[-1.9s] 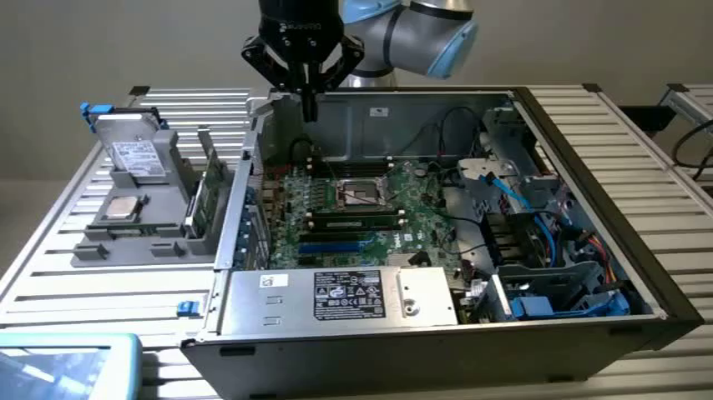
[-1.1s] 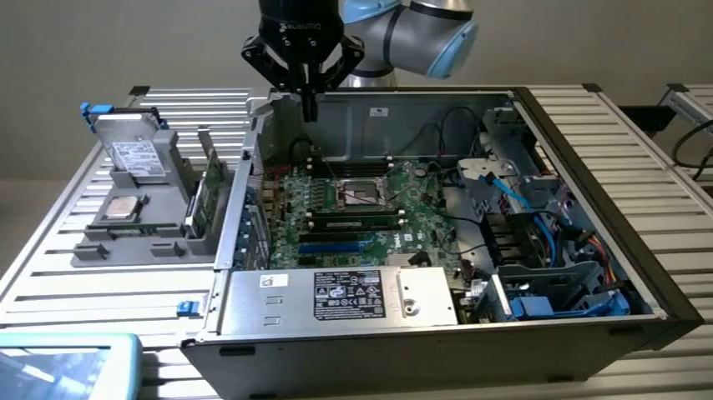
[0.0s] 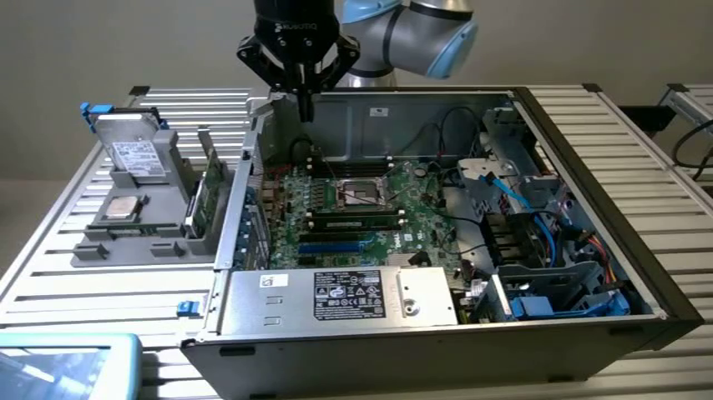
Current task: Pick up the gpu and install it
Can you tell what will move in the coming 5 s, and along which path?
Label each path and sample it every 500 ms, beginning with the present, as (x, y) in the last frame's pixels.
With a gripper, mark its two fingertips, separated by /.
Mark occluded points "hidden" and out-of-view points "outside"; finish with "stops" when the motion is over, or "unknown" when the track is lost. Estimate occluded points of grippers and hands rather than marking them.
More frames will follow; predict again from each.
gripper: (306, 115)/(304, 115) (297, 115)/(295, 115) (284, 115)/(283, 115) (267, 116)/(266, 116) (248, 117)/(247, 117) (228, 120)/(227, 120) (208, 123)/(207, 123) (190, 127)/(189, 127) (174, 130)/(172, 130) (168, 133)/(167, 133) (168, 133)/(167, 133)

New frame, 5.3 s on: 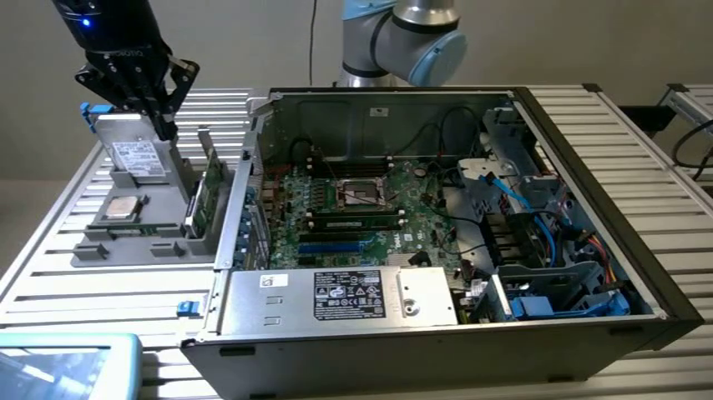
gripper: (168, 133)/(167, 133) (168, 133)/(167, 133) (168, 133)/(167, 133) (167, 134)/(165, 134) (169, 137)/(167, 137) (177, 137)/(160, 138) (181, 141)/(159, 141) (182, 145)/(160, 145) (186, 149)/(160, 150) (188, 153)/(161, 155) (190, 158)/(163, 160)

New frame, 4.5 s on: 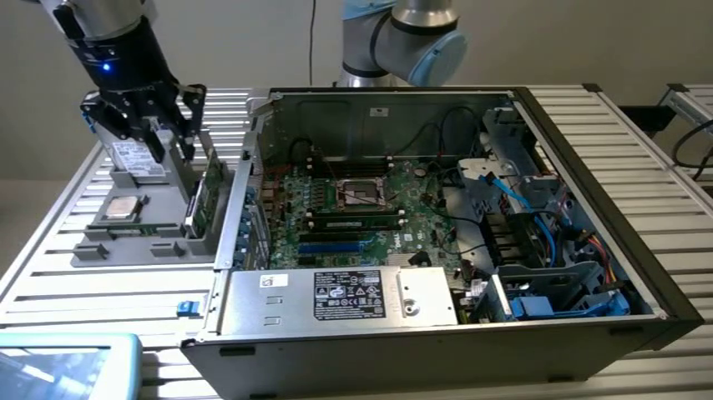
gripper: (188, 153)/(161, 155) (190, 158)/(163, 160) (193, 164)/(166, 165) (195, 169)/(169, 169) (197, 174)/(172, 174) (200, 178)/(174, 177) (202, 181)/(177, 181) (204, 184)/(179, 184) (207, 187)/(183, 187) stops

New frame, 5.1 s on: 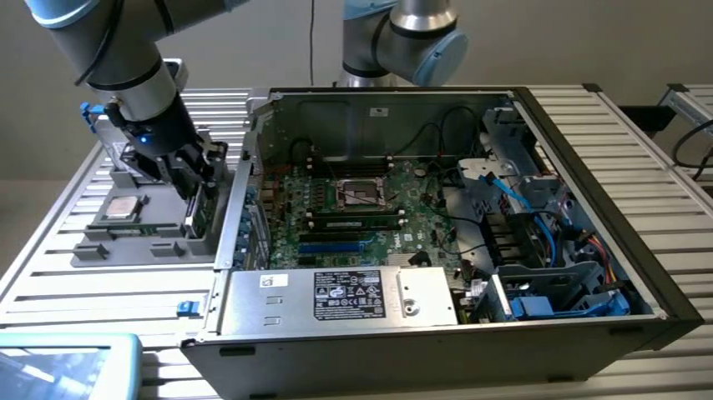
gripper: (210, 192)/(186, 192) (211, 194)/(187, 194) (212, 195)/(188, 196) (214, 196)/(190, 197) (214, 198)/(190, 199) (216, 199)/(192, 199) (217, 199)/(193, 200) stops

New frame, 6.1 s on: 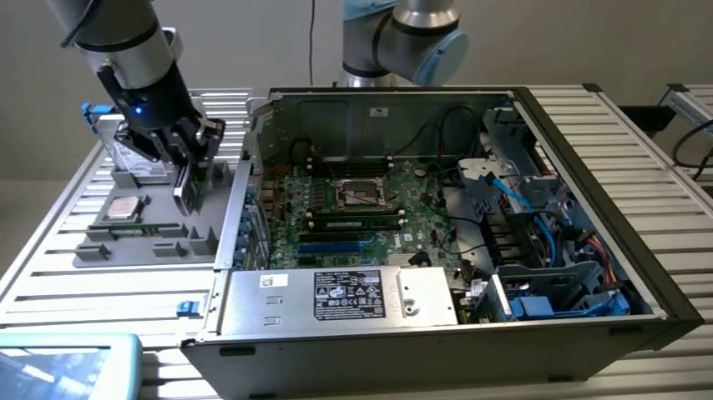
green graphics card: (194, 177) (189, 166) (184, 154) (179, 142) (183, 130) (192, 115) (203, 102) (219, 100) (237, 100) (255, 101) (273, 102)
gripper: (200, 174)/(187, 174) (195, 162)/(182, 162) (190, 149)/(176, 150) (186, 136)/(171, 136) (190, 122)/(175, 122) (199, 107)/(183, 107) (210, 91)/(194, 91) (227, 84)/(211, 84) (247, 83)/(230, 83) (266, 85)/(250, 85) (283, 90)/(267, 90)

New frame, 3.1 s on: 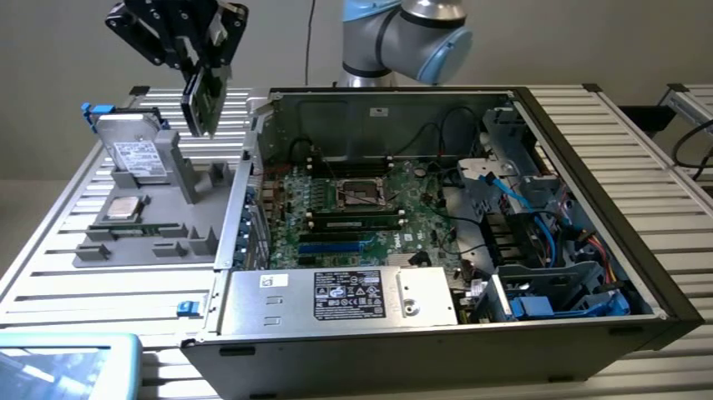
green graphics card: (205, 99) (223, 100) (241, 101) (258, 101) (276, 102) (293, 113) (309, 117) (325, 121) (341, 124) (355, 129) (370, 132)
gripper: (213, 89)/(197, 89) (231, 84)/(215, 84) (250, 83)/(234, 83) (269, 86)/(253, 86) (286, 91)/(270, 91) (301, 97)/(285, 97) (317, 103)/(300, 103) (332, 108)/(316, 109) (346, 114)/(330, 114) (359, 120)/(343, 120) (372, 124)/(357, 124)

